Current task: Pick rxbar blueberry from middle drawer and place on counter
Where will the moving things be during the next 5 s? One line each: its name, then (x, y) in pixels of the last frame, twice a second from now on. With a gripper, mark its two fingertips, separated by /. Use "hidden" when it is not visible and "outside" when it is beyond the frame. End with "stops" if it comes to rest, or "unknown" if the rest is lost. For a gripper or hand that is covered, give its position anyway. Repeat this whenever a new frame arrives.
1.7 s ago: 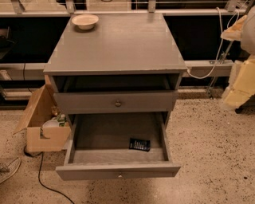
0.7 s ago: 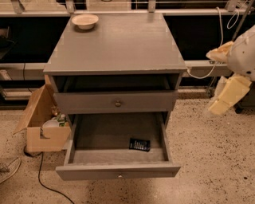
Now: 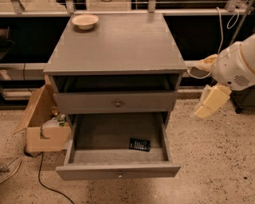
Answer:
yellow-fingered robot gripper: (195, 65)/(194, 117) (185, 78)/(184, 127) (175, 91)/(175, 137) (166, 102)/(163, 143) (161, 110)/(156, 147) (157, 116)/(152, 151) (153, 124)/(149, 155) (149, 123)/(146, 154) (146, 125)/(143, 154) (143, 127)/(139, 156) (141, 130)/(137, 158)

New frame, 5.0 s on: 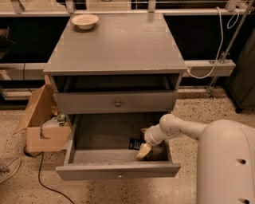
dark blue rxbar blueberry: (140, 145) (140, 145) (140, 143) (141, 142) (142, 144) (152, 136) (159, 130) (162, 127) (163, 109) (163, 88) (164, 75)
yellow-fingered robot gripper: (141, 130)/(137, 158) (140, 133)/(136, 158) (139, 135)/(136, 152) (139, 136)/(137, 146) (139, 138)/(138, 148) (148, 129)/(147, 141) (154, 123)/(154, 136) (156, 119)/(156, 133) (157, 101)/(158, 116) (157, 79)/(158, 94) (158, 66)/(159, 81)

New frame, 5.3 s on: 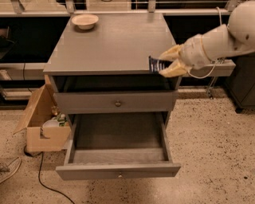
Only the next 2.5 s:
dark blue rxbar blueberry: (164, 67) (163, 53) (159, 41) (152, 38) (147, 43) (145, 48)
yellow-fingered robot gripper: (159, 58)/(159, 73) (158, 44)/(157, 57) (157, 32)/(153, 44) (151, 29)/(147, 41) (147, 31)/(142, 42) (145, 34)/(140, 45)

